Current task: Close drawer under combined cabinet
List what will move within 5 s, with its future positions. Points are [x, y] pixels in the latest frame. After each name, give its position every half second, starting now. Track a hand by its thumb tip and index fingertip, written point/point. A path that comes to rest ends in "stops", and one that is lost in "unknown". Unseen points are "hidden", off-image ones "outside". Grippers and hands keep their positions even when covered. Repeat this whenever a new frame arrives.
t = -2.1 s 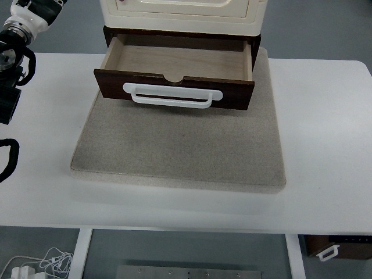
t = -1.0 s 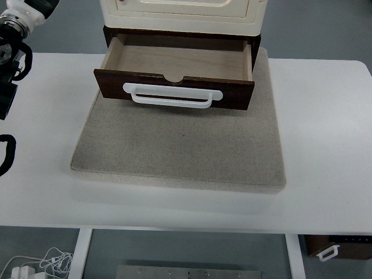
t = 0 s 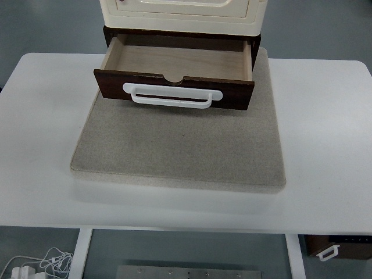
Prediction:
black and white robot hand: outside outside outside [200, 54]/[233, 9] [181, 109]/[226, 66] [167, 142]/[212, 104] [155, 161]/[195, 129] [154, 149]/[190, 120] [152, 138]/[185, 108] [160, 135]/[191, 106] [159, 128]/[188, 98]

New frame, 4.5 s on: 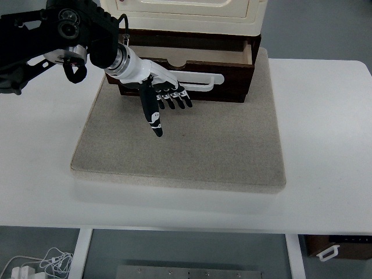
black and white robot hand: [160, 135]/[191, 106] [159, 128]/[188, 99] [158, 121]/[186, 91] [156, 114]/[182, 84] [155, 110]/[179, 80] [158, 108]/[181, 79] [167, 98]/[191, 66] [185, 83]/[208, 48] outside outside outside

